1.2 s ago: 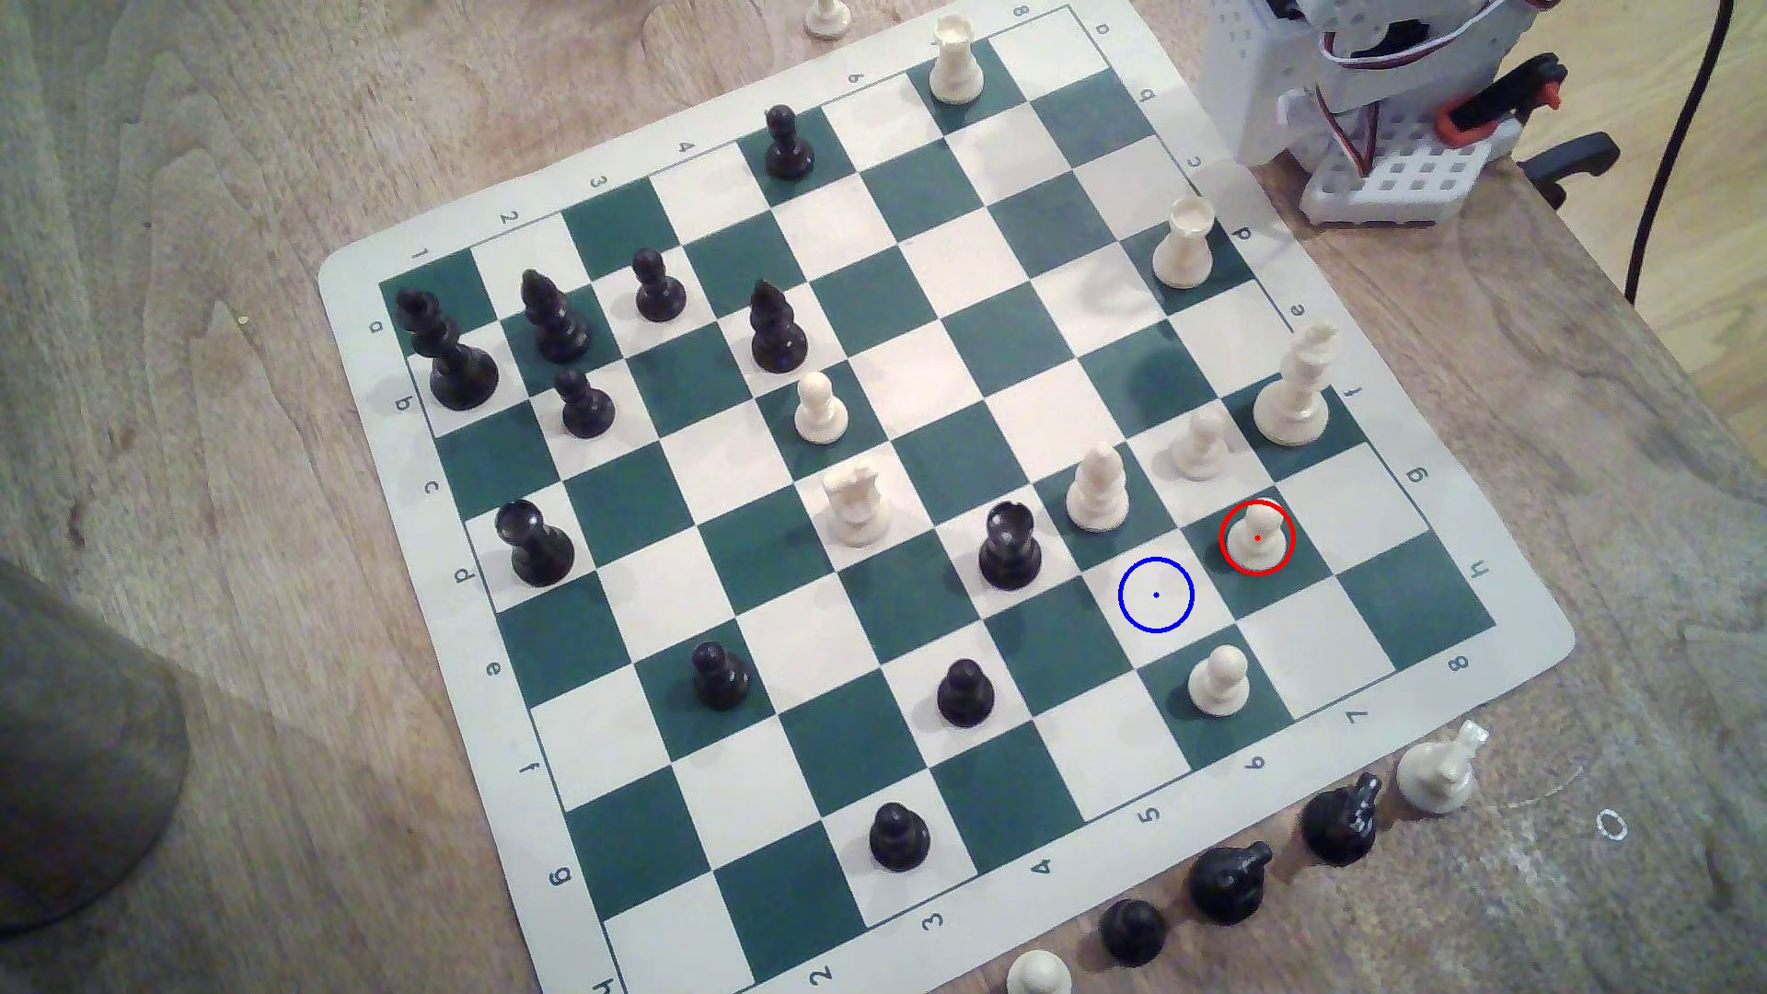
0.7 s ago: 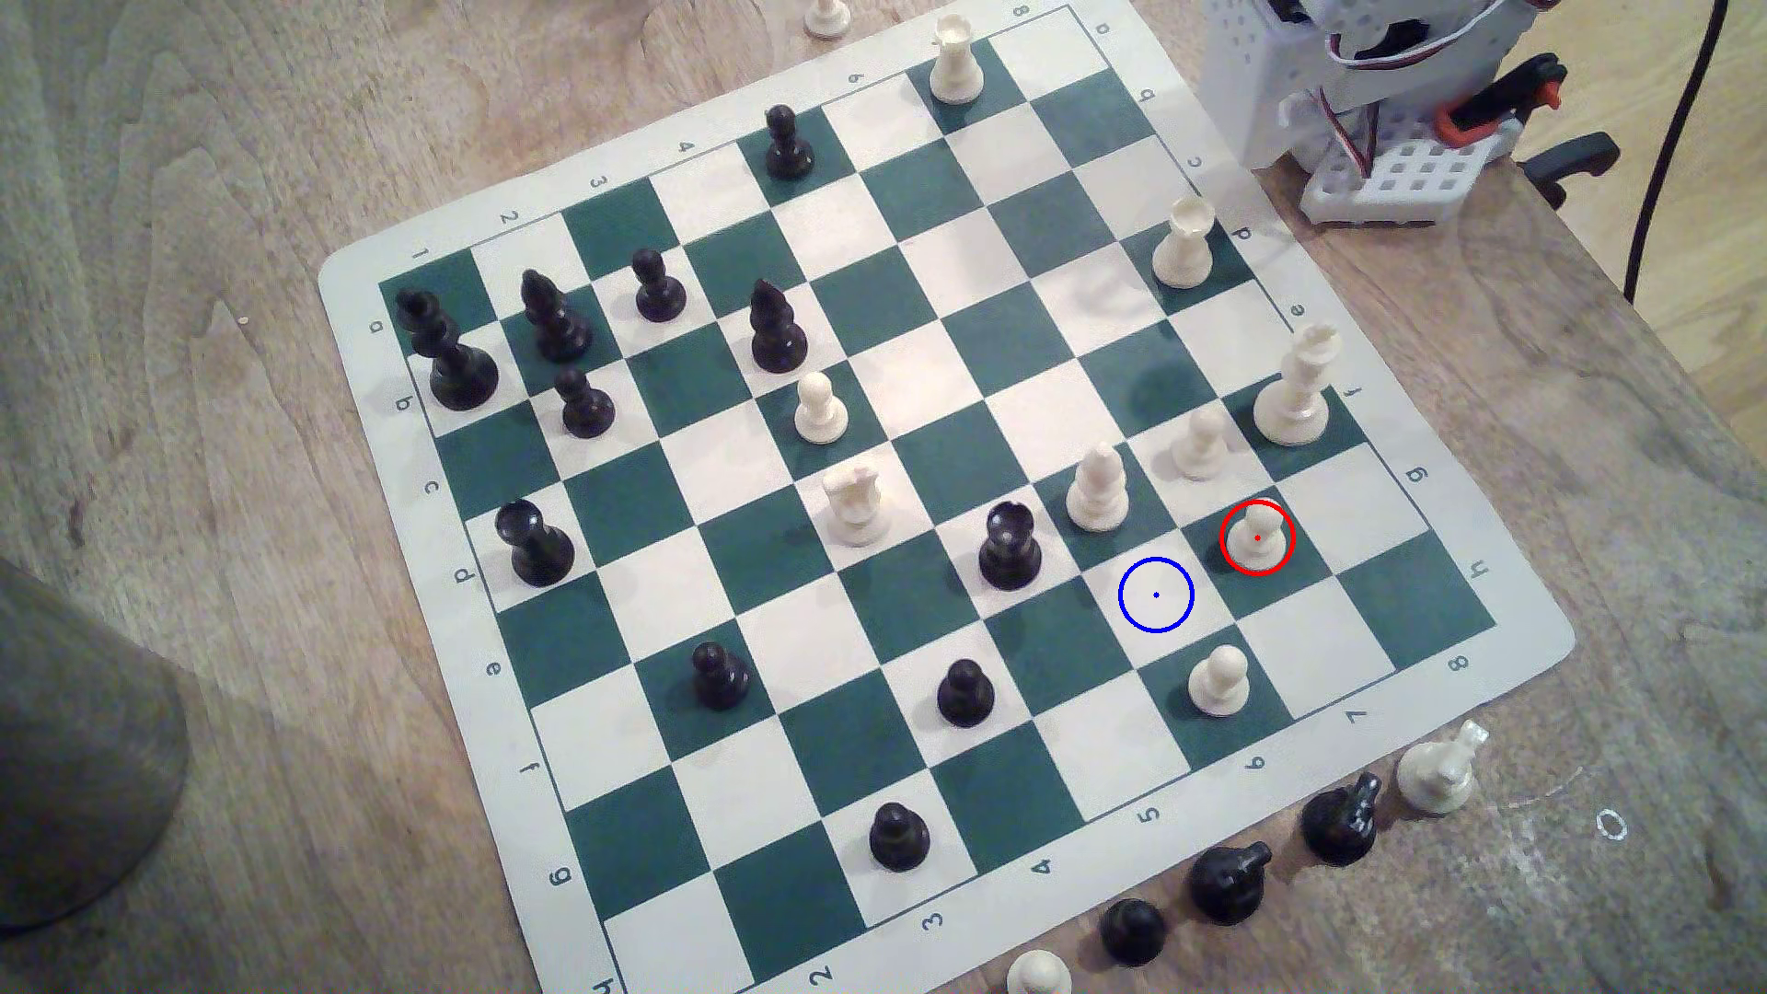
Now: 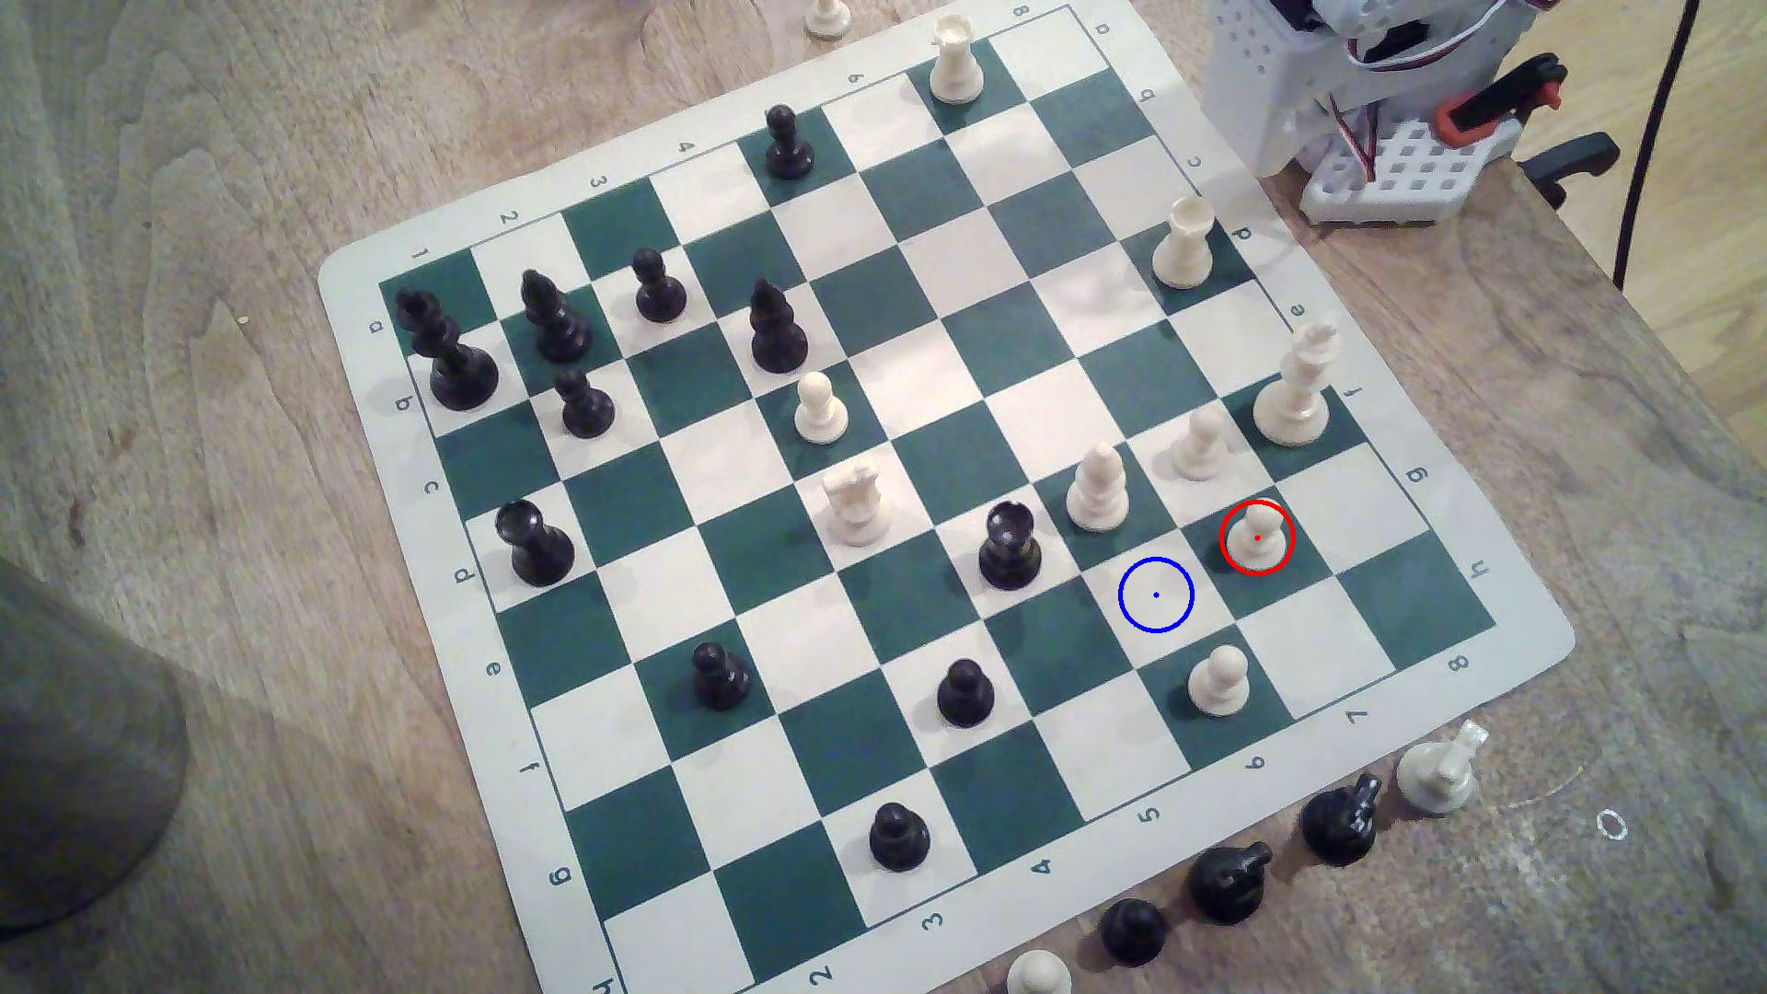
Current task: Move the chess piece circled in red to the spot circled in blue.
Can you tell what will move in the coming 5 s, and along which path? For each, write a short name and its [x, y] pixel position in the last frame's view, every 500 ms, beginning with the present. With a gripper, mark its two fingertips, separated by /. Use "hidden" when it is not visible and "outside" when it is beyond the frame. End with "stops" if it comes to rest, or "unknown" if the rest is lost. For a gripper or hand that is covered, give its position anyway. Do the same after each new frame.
robot gripper: outside outside outside outside [1236, 459]/[1178, 370] [1285, 531]/[1212, 431] [1290, 567]/[1219, 471] [1292, 580]/[1225, 493] [1284, 584]/[1227, 510] [1280, 578]/[1239, 524] [1273, 558]/[1241, 514]

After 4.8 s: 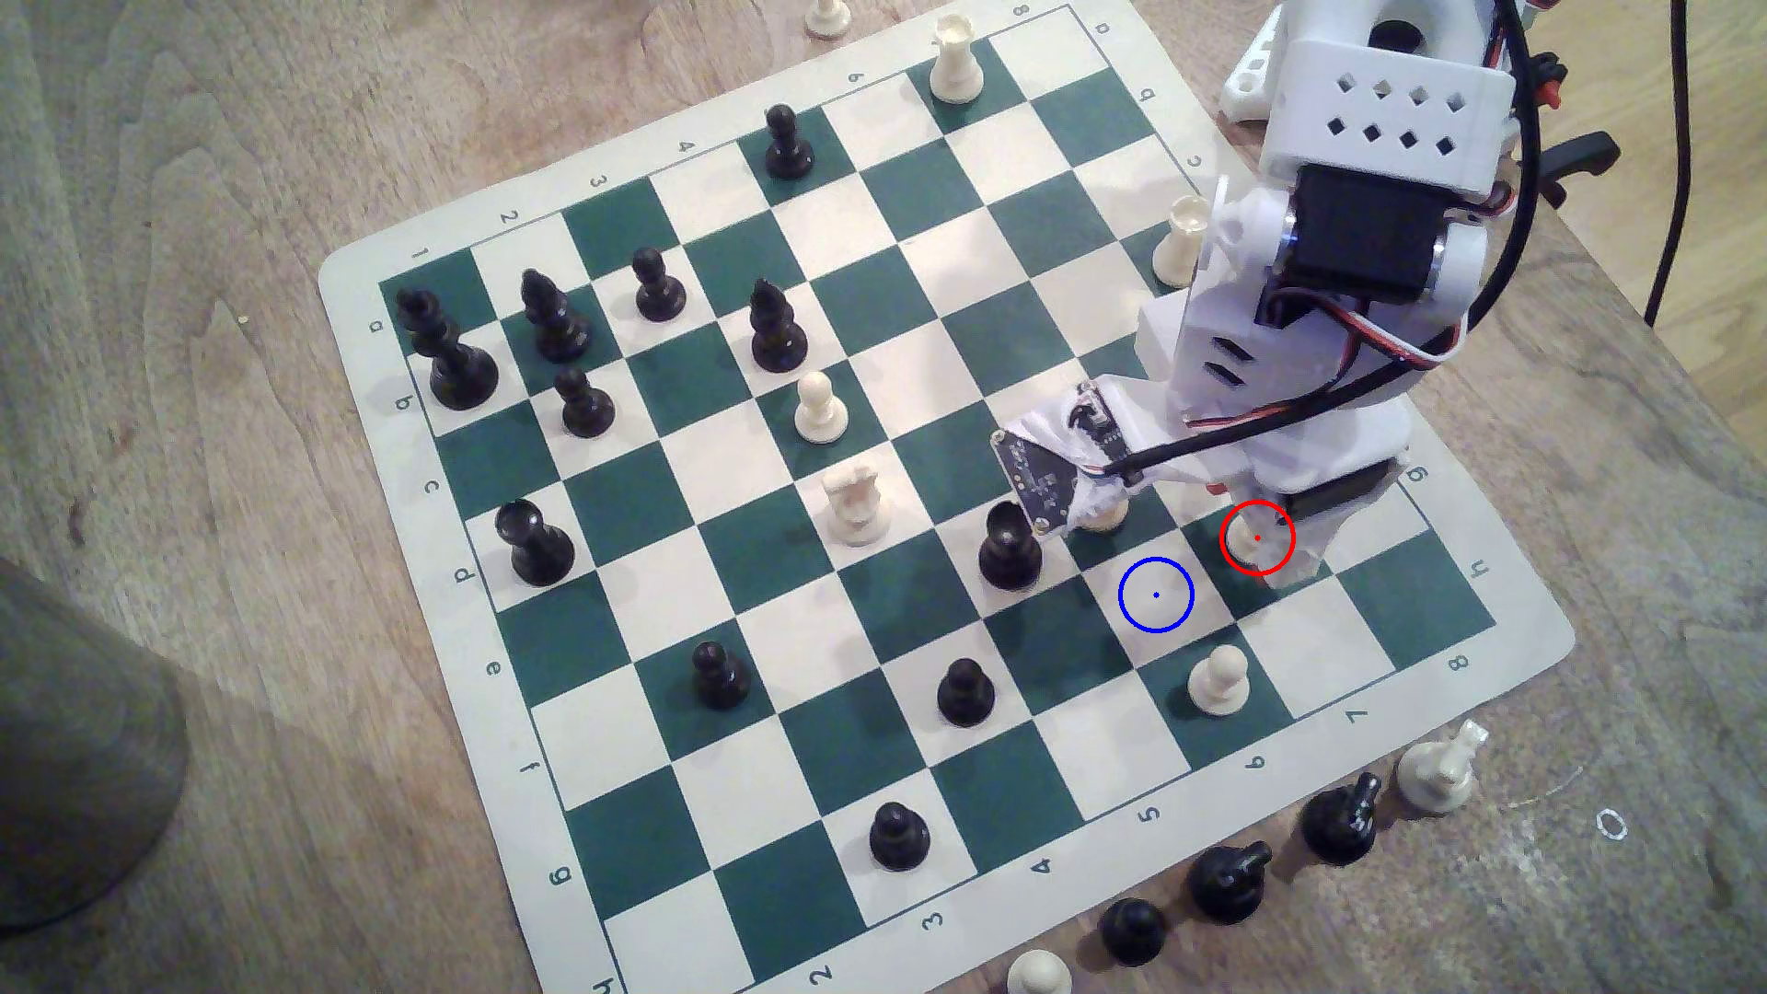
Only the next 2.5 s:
white pawn: [1256, 533] [1245, 505] [1211, 532] [1177, 558] [1152, 581] [1146, 591]
robot gripper: [1278, 572]/[1245, 527] [1264, 538]/[1234, 494] [1227, 564]/[1197, 520] [1190, 589]/[1160, 545] [1161, 608]/[1132, 565] [1151, 613]/[1124, 572]

